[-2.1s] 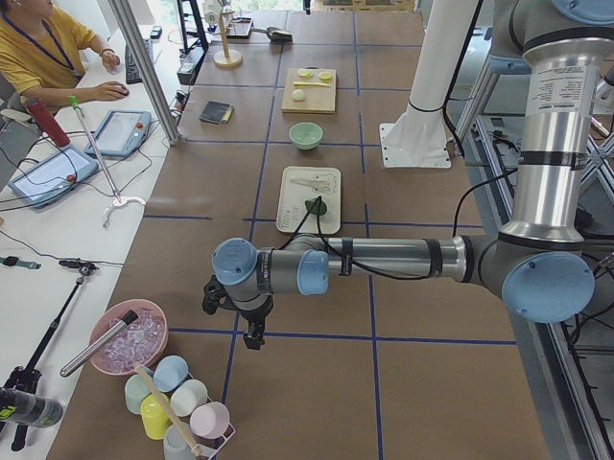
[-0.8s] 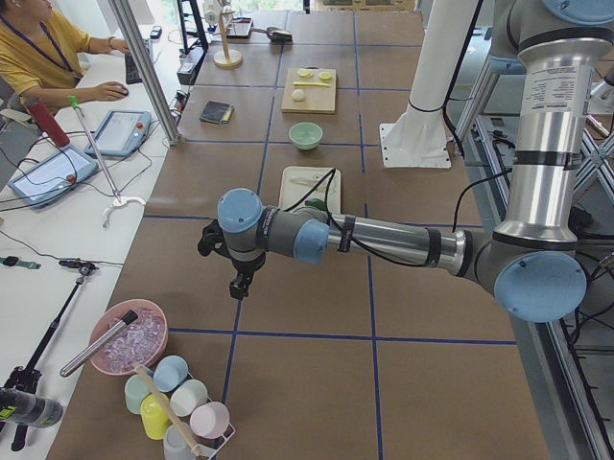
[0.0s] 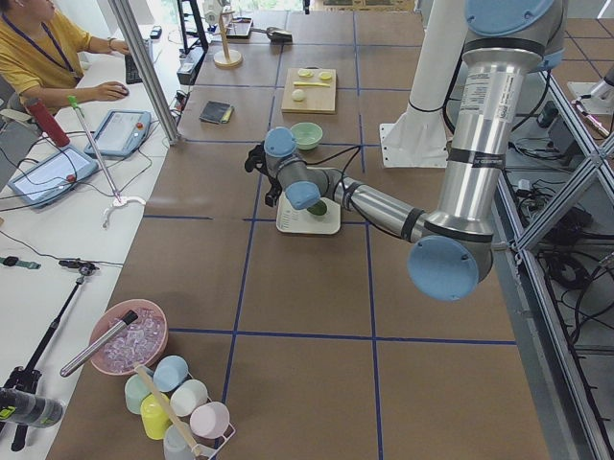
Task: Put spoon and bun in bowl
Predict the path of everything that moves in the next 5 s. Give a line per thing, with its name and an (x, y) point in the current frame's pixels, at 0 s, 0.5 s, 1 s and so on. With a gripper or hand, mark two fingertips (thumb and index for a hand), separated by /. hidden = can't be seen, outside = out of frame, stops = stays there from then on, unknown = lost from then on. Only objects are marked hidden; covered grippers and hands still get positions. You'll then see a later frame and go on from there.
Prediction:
white spoon: hidden hidden hidden (308, 182) (306, 162) (304, 141) (301, 129) (294, 132) (298, 137) stops
human hand (farther from the camera) on the right: (122, 52)/(131, 51) (122, 57)/(132, 55) (122, 62)/(133, 60) (122, 67)/(134, 65) (121, 61)/(132, 57) (121, 55)/(129, 48) stops
robot's left gripper: (274, 204)/(288, 183) (288, 187)/(299, 169) (297, 188)/(307, 173) (302, 188)/(308, 177) (305, 182)/(306, 179) (303, 152)/(304, 149) (298, 130)/(297, 126) (291, 134)/(290, 131) (290, 140)/(289, 134) (293, 133)/(291, 124) (290, 137)/(290, 127)
robot's right gripper: (309, 15)/(308, 9) (308, 15)/(307, 9) (309, 16)/(309, 9) (311, 16)/(310, 10) (311, 17)/(310, 10) (311, 17)/(310, 11) (310, 17)/(310, 11) (310, 17)/(310, 11) (310, 17)/(310, 11) (309, 18)/(308, 12) (306, 36)/(306, 30)

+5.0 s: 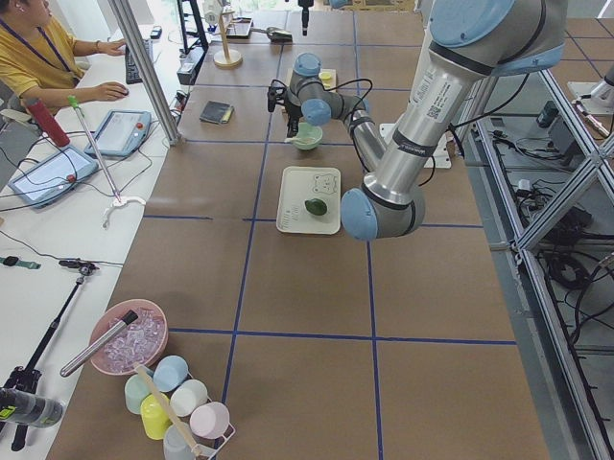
robot's left gripper: (290, 137)/(290, 127) (286, 147)/(288, 137) (287, 151)/(289, 140) (287, 153)/(289, 142) (287, 153)/(289, 142) (288, 153)/(289, 141) (286, 150)/(288, 139) (289, 151)/(291, 139) (290, 151)/(292, 139) (290, 152)/(292, 139) (288, 167)/(292, 153)
robot's right gripper: (306, 37)/(306, 31) (306, 68)/(307, 61) (300, 90)/(302, 81) (299, 98)/(301, 87) (301, 100)/(302, 91) (301, 99)/(301, 96) (298, 99)/(298, 98) (305, 111)/(306, 110) (310, 123)/(313, 119) (306, 125)/(312, 118) (296, 98)/(303, 91)

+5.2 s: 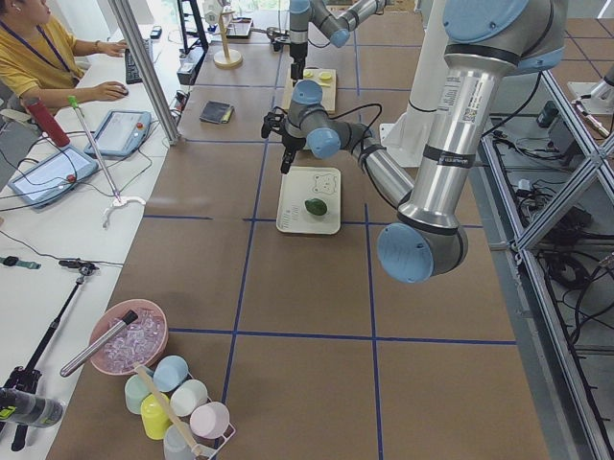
robot's left gripper: (284, 173)/(289, 160) (260, 202)/(273, 186) (230, 260)/(251, 237) (246, 298)/(263, 269) (263, 300)/(277, 269) (267, 301)/(281, 270) (266, 313)/(279, 282) (271, 328)/(281, 295) (273, 336)/(282, 302) (272, 335)/(281, 301) (267, 330)/(277, 297)
robot's right gripper: (296, 88)/(301, 80) (297, 50)/(299, 43) (302, 18)/(300, 10) (302, 10)/(300, 2) (302, 11)/(300, 2) (304, 14)/(301, 6) (306, 16)/(303, 9) stops

